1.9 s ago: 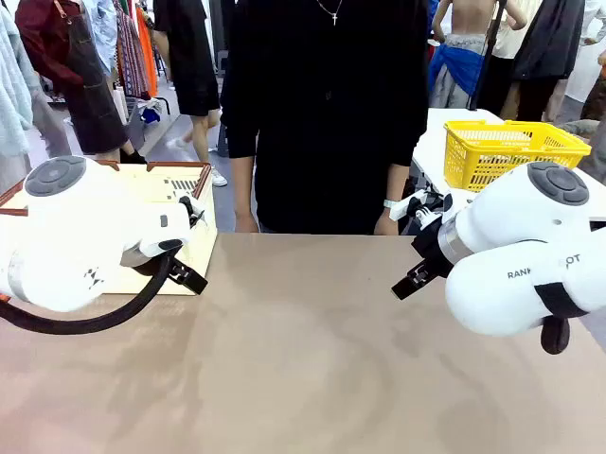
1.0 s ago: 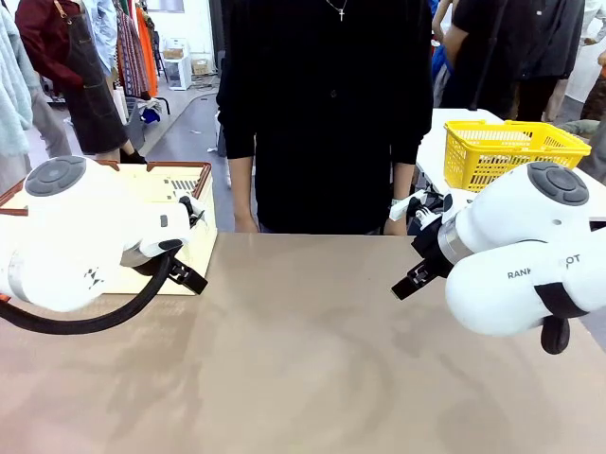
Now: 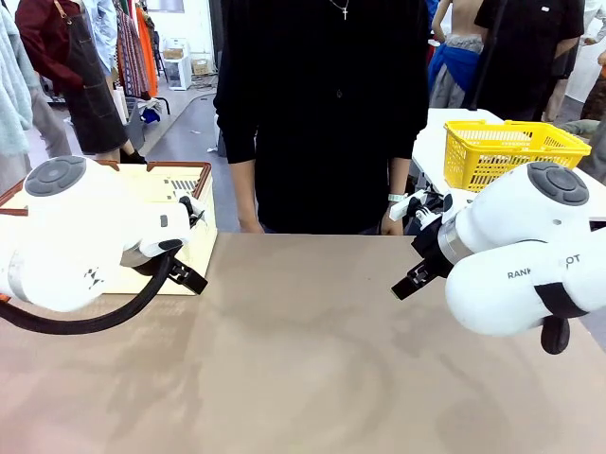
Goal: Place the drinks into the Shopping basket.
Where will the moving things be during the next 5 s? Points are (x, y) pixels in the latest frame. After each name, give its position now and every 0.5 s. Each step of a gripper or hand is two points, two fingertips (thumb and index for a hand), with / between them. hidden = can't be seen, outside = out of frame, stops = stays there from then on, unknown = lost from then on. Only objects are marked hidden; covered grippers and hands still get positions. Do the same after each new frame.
blue Pocari Sweat can: hidden hidden hidden hidden hidden (503, 108) (429, 151) (352, 190) (247, 297) (206, 344) (203, 354)
hand on the left: (264, 240)/(256, 253) (266, 240)/(257, 253) (267, 240)/(259, 253) (266, 240)/(259, 253) (271, 240)/(263, 253) (281, 235)/(273, 249) (347, 196)/(343, 208) (342, 185)/(344, 212) (259, 293)/(228, 293) (223, 345)/(183, 335) (226, 356)/(162, 347)
hand on the right: (382, 235)/(390, 247) (380, 234)/(389, 246) (396, 223)/(405, 233) (458, 172)/(472, 179) (489, 153)/(503, 157) (495, 116)/(513, 109) (423, 134)/(446, 140) (368, 171)/(377, 191) (371, 221)/(378, 231) (387, 235)/(395, 245) (388, 236)/(396, 247)
robot's left gripper: (200, 289)/(168, 269) (228, 303)/(196, 300) (40, 175)/(62, 219) outside outside stops
robot's right gripper: (427, 270)/(397, 292) (411, 300)/(384, 306) (582, 248)/(587, 213) outside outside outside stops

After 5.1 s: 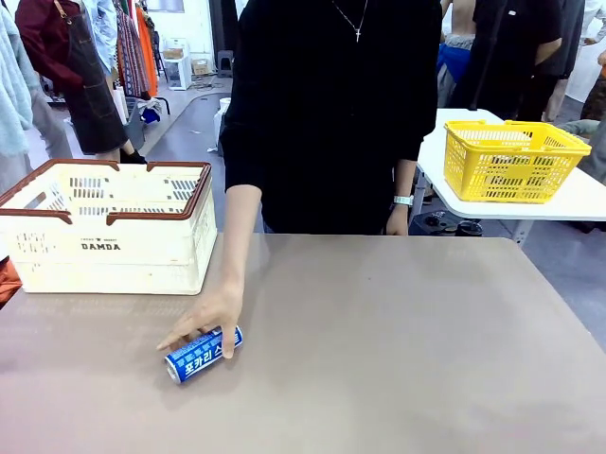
hand on the left: (228, 357)/(158, 348) (234, 357)/(162, 350) (238, 353)/(166, 347) (275, 267)/(245, 271) (261, 227)/(255, 239) (229, 236)/(221, 248) (225, 236)/(217, 248) (236, 236)/(228, 249) (267, 238)/(258, 252) (276, 238)/(267, 253) (275, 238)/(267, 253)
hand on the right: (387, 236)/(396, 247) (387, 236)/(396, 247) (386, 236)/(395, 247) (376, 238)/(384, 251) (357, 238)/(366, 251) (348, 236)/(358, 249) (350, 233)/(360, 243) (367, 219)/(369, 230) (487, 147)/(496, 147) (499, 149)/(511, 150) (495, 131)/(513, 130)
robot's left gripper: outside (58, 239)/(50, 279) (74, 242)/(57, 280) outside outside (35, 240)/outside (184, 307)/(129, 322) (238, 359)/(186, 365) (237, 361)/(184, 363) (203, 345)/(177, 320) (204, 358)/(188, 329)

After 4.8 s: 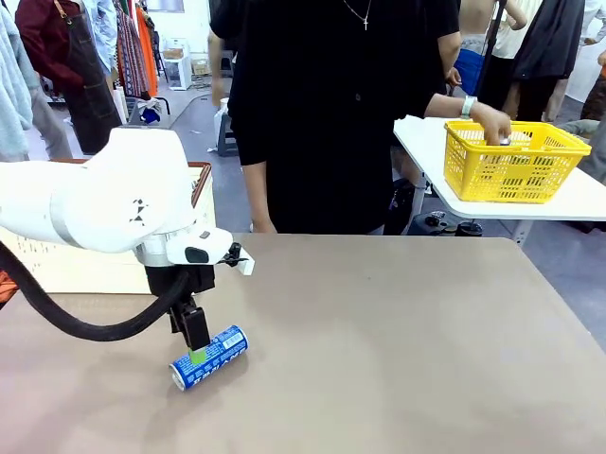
blue Pocari Sweat can: (208, 358) (208, 358) (209, 358) (209, 358) (194, 340) (170, 311) (127, 282) (102, 226) (112, 152) (140, 167) (141, 172)
blue Pocari Sweat can: (500, 159) (502, 124) (490, 144) (470, 239) (450, 284) (413, 301) (409, 301) (407, 301) stops
hand on the left: (276, 238)/(268, 253) (273, 238)/(265, 253) (270, 237)/(262, 251) (268, 234)/(260, 248) (268, 232)/(260, 246) (267, 232)/(259, 245) (265, 232)/(257, 244) stops
hand on the right: (493, 148)/(508, 142) (499, 106)/(520, 112) (492, 131)/(513, 137) (486, 243)/(497, 233) (472, 291)/(480, 273) (435, 305)/(445, 286) (428, 305)/(434, 306) (413, 300)/(420, 317) (389, 292)/(404, 314) (388, 288)/(401, 312) (388, 276)/(404, 300)
robot's left gripper: (197, 359)/(181, 329) (214, 362)/(196, 333) (232, 375)/(213, 346) (228, 373)/(214, 352) (225, 367)/(213, 353) (193, 322)/(176, 310) (128, 266)/(106, 261) (131, 254)/(108, 249) (150, 147)/(128, 150) (162, 176)/(142, 179) (164, 176)/(144, 180)

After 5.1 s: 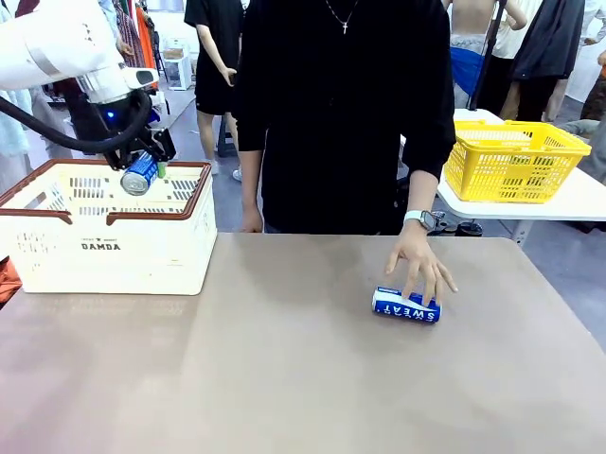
blue Pocari Sweat can: (141, 172) (143, 200) (145, 231) hidden hidden hidden hidden hidden hidden hidden hidden
green and white soda can: hidden hidden hidden hidden hidden hidden hidden (549, 112) (470, 149) (356, 170) (317, 167)
hand on the left: (261, 231)/(253, 243) (248, 234)/(241, 247) (232, 236)/(224, 248) (232, 236)/(224, 249) (236, 236)/(228, 249) (246, 236)/(239, 250) (263, 237)/(255, 250) (282, 233)/(273, 247) (311, 213)/(308, 225) (321, 175)/(319, 194) (319, 167)/(319, 177)
hand on the right: (388, 272)/(404, 297) (380, 221)/(383, 228) (356, 233)/(364, 243) (382, 212)/(392, 220) (420, 182)/(430, 188) (483, 144)/(497, 143) (520, 151)/(536, 149) (539, 119)/(557, 107) (460, 137)/(482, 136) (355, 145)/(355, 161) (317, 143)/(311, 159)
robot's left gripper: (164, 180)/(145, 183) (162, 207)/(143, 208) (164, 238)/(145, 239) (167, 231)/(139, 234) (167, 220)/(131, 224) (132, 182)/(96, 191) (41, 171)/(36, 214) outside outside stops

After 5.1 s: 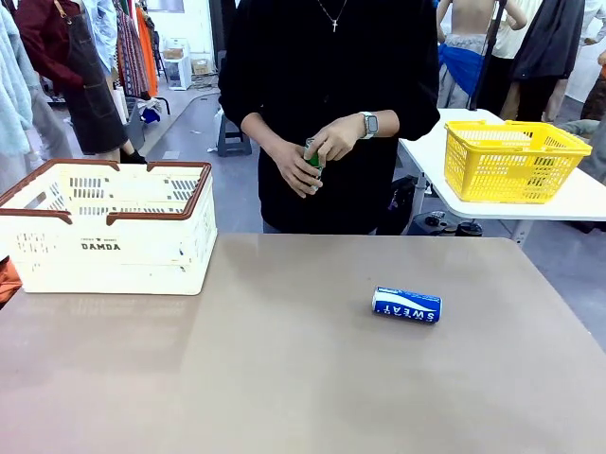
green and white soda can: (313, 166) (309, 169) (309, 171) (311, 173) (312, 173) (313, 174) (312, 175) (310, 176) (310, 175) (308, 174) (297, 168)
hand on the left: (318, 167)/(319, 174) (317, 168)/(315, 177) (320, 169)/(317, 179) (324, 168)/(319, 179) (327, 164)/(320, 179) (328, 161)/(320, 179) (327, 161)/(318, 179) (325, 162)/(316, 180) (325, 162)/(316, 179) (324, 160)/(313, 177) (314, 154)/(299, 170)
hand on the right: (312, 143)/(307, 158) (344, 208)/(349, 220) (365, 237)/(373, 250) (370, 240)/(379, 253) stops
robot's right gripper: outside (536, 274)/(501, 263) (535, 275)/(500, 265) (486, 273)/(450, 275) (463, 279)/(425, 282) (435, 272)/(406, 282) (425, 274)/(424, 297) (426, 275)/(425, 298) (416, 286)/(419, 313) (411, 301)/(416, 326) (415, 309)/(418, 322)

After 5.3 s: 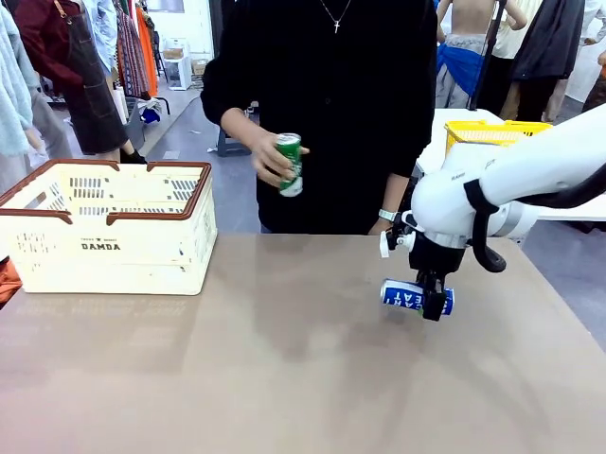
blue Pocari Sweat can: (418, 297) (454, 308) (472, 318) (423, 318) (319, 311) (290, 327) (290, 334) (286, 339) (282, 342) stops
green and white soda can: (290, 165) (151, 246) (69, 313) (62, 328) stops
hand on the left: (308, 150)/(291, 166) (169, 237)/(123, 233) (86, 307)/(28, 299) (80, 323)/(19, 315) (82, 316)/(7, 318) (157, 216)/(93, 232) (255, 218)/(234, 230) (250, 229)/(240, 240) (226, 234)/(216, 245) (229, 234)/(219, 245) (234, 235)/(225, 247)
hand on the right: (368, 241)/(377, 254) (365, 241)/(374, 254) (360, 239)/(369, 252) (356, 239)/(364, 252) outside outside outside outside outside outside (343, 236)/(352, 250)
robot's right gripper: (420, 311)/(421, 322) (462, 323)/(456, 331) (473, 348)/(465, 354) (432, 346)/(419, 350) (311, 339)/(291, 337) (291, 353)/(273, 356) (295, 355)/(278, 358) (303, 347)/(270, 351) (309, 341)/(268, 345) (361, 306)/(319, 304) (548, 319)/(537, 287)

